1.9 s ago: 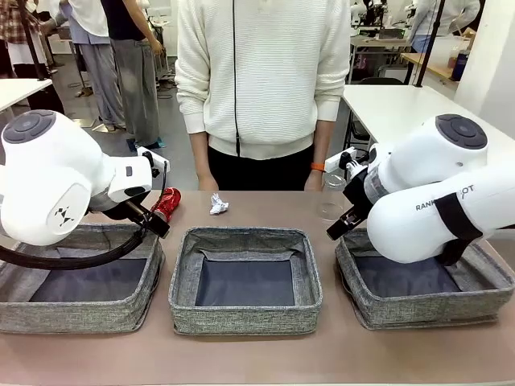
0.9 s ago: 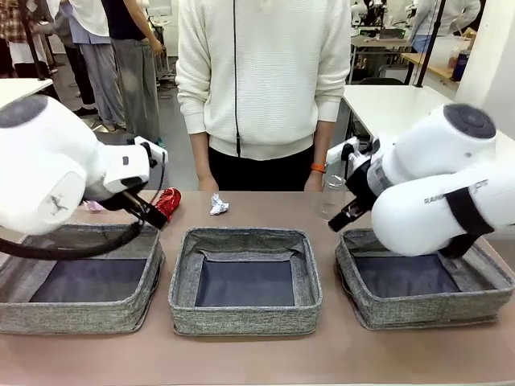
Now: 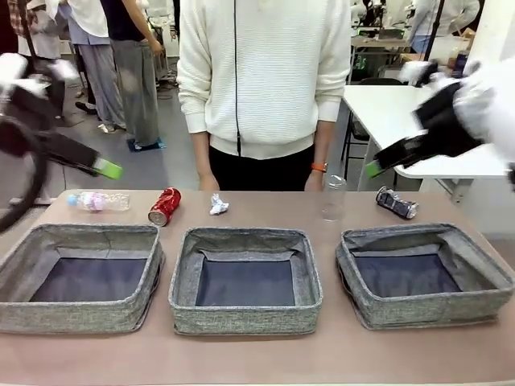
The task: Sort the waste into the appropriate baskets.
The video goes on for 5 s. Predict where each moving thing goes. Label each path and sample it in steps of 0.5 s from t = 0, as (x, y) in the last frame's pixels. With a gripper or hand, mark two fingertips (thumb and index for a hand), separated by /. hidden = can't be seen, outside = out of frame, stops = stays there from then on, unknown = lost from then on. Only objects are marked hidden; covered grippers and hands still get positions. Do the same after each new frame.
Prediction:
hand on the left: (218, 195)/(212, 206) (217, 195)/(212, 206) (225, 180)/(218, 195) (236, 161)/(225, 181) (236, 162)/(222, 184) stops
robot's left gripper: (108, 173)/(94, 171) outside outside outside outside outside (131, 168)/(114, 186) (219, 169)/(189, 179) (208, 180)/(174, 183) (211, 197)/(179, 195) (226, 197)/(197, 195)
robot's right gripper: (406, 164)/(376, 168) outside outside outside stops

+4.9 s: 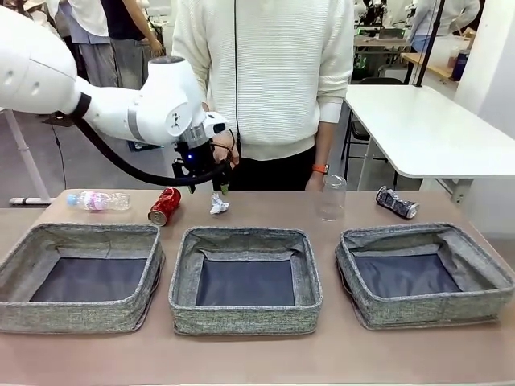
crumpled white paper: (218, 204) (218, 204) (217, 204) (215, 205) (214, 206) (200, 202) (167, 209) (164, 201) (217, 158) (230, 117) (232, 76)
hand on the left: (237, 163)/(224, 185) (237, 164)/(225, 185) (238, 164)/(226, 185) (238, 164)/(227, 185) (236, 164)/(226, 184) (228, 169)/(227, 186) (212, 182)/(213, 195) (202, 192)/(197, 204) (202, 193)/(197, 204) (209, 193)/(203, 205) (217, 194)/(211, 205)
hand on the right: (307, 195)/(312, 206) (306, 195)/(311, 206) (306, 195)/(311, 206) (305, 195)/(311, 206) (304, 195)/(309, 206) (300, 195)/(305, 206) (294, 194)/(299, 205) (290, 193)/(296, 204) (292, 192)/(297, 204) (297, 193)/(303, 204) (304, 194)/(309, 206)
robot's left gripper: (225, 194)/(196, 192) (234, 208)/(206, 206) (226, 209)/(216, 209) (219, 207)/(218, 207) (221, 206)/(220, 206) (213, 202)/(211, 202) (175, 213)/(173, 213) (160, 219)/(158, 218) (225, 176)/(223, 176) (247, 97)/(244, 97) (249, 72)/(246, 72)

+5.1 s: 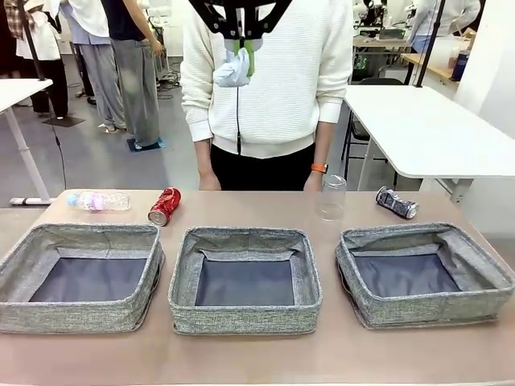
crumpled white paper: (233, 68) (231, 69) (231, 69) (231, 69) (231, 69) (231, 69) (275, 109) (331, 159) (389, 236) (397, 252) (392, 241)
hand on the right: (305, 195)/(311, 206) (306, 195)/(311, 206) (306, 195)/(311, 206) (298, 187)/(303, 193) (342, 153)/(362, 162) (360, 167)/(388, 188) (362, 172)/(391, 197) stops
robot's left gripper: (248, 74)/(245, 74) (248, 74)/(245, 74) (248, 74)/(245, 74) (248, 74)/(245, 74) (248, 74)/(245, 74) (248, 74)/(245, 74) (248, 75)/(245, 74) (343, 155)/(340, 155) (404, 235)/(402, 234) (418, 249)/(401, 246) (429, 241)/(392, 234)

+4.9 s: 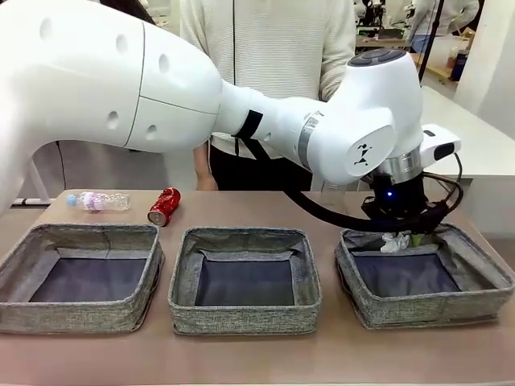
crumpled white paper: (395, 242) (380, 239) (367, 253) (367, 277) stops
hand on the left: (217, 194)/(211, 205) (216, 194)/(211, 205) (216, 194)/(210, 205) (215, 194)/(210, 205) (211, 193)/(206, 204) (206, 192)/(201, 203) (205, 194)/(199, 205) (210, 194)/(204, 206) (216, 194)/(210, 205) (220, 194)/(214, 205) (221, 194)/(215, 205)
hand on the right: (362, 172)/(390, 197) (362, 172)/(390, 197) (361, 173)/(388, 197) (361, 175)/(385, 195) outside (298, 192)/(303, 203) (293, 195)/(299, 206) (296, 195)/(302, 207) (303, 194)/(308, 206) (306, 185)/(314, 199) (305, 163)/(320, 181)
robot's left gripper: (431, 241)/(390, 234) (432, 239)/(391, 233) (420, 264)/(375, 245) (461, 256)/(413, 247) (438, 223)/(390, 220) (274, 158)/(234, 178) (57, 147)/(51, 190) outside outside stops
robot's right gripper: outside outside outside outside outside outside (456, 221)/(454, 188) (447, 212)/(446, 166) stops

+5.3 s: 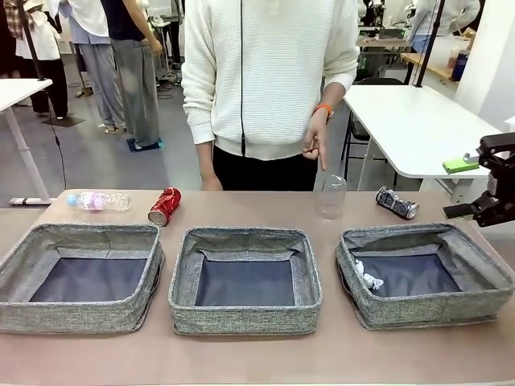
clear plastic cup: (332, 198) (332, 198) (332, 198) (332, 198) (332, 198) (332, 198) (320, 199) (316, 199) (314, 199) (313, 199) (310, 199)
robot's right gripper: (444, 212)/(444, 168) (434, 206)/(432, 169) (383, 170)/(366, 168) (385, 172)/(371, 172) (367, 173)/(363, 177) (353, 188)/(354, 199) (334, 202)/(339, 216) (323, 197)/(324, 209) (313, 196)/(313, 207) (305, 197)/(305, 205) (302, 201)/(302, 204)

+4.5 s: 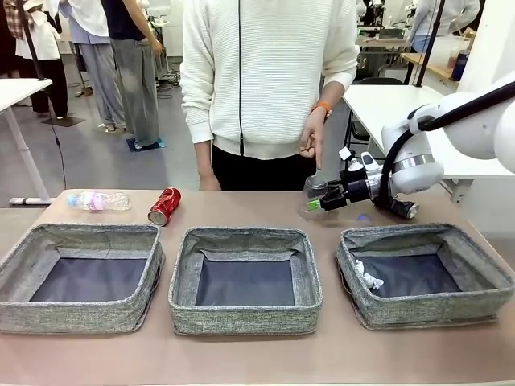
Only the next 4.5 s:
clear plastic cup: (313, 199) (310, 199) (314, 199) (348, 170) (364, 148) (352, 147) (270, 154) (227, 145) (233, 109) (228, 88)
hand on the left: (220, 194)/(214, 205) (220, 194)/(213, 205) (219, 194)/(212, 205) (215, 194)/(209, 205) (203, 194)/(198, 205) (199, 194)/(194, 205) (199, 194)/(194, 206) (208, 195)/(203, 206) (216, 195)/(212, 207) (224, 195)/(218, 207)
hand on the right: (301, 149)/(319, 170) (300, 150)/(319, 170) (299, 150)/(318, 171) (301, 183)/(312, 189) (293, 193)/(300, 202) (290, 195)/(296, 206) (292, 196)/(297, 207) (298, 196)/(302, 207) (307, 197)/(311, 208) (312, 197)/(316, 208)
robot's right gripper: (305, 197)/(305, 205) (302, 201)/(302, 204) (306, 203)/(306, 204) (336, 179)/(336, 179) (358, 143)/(359, 142) (348, 157)/(348, 156) (256, 159)/(250, 158) (226, 146)/(219, 148) (236, 110)/(225, 110) (234, 85)/(224, 82)

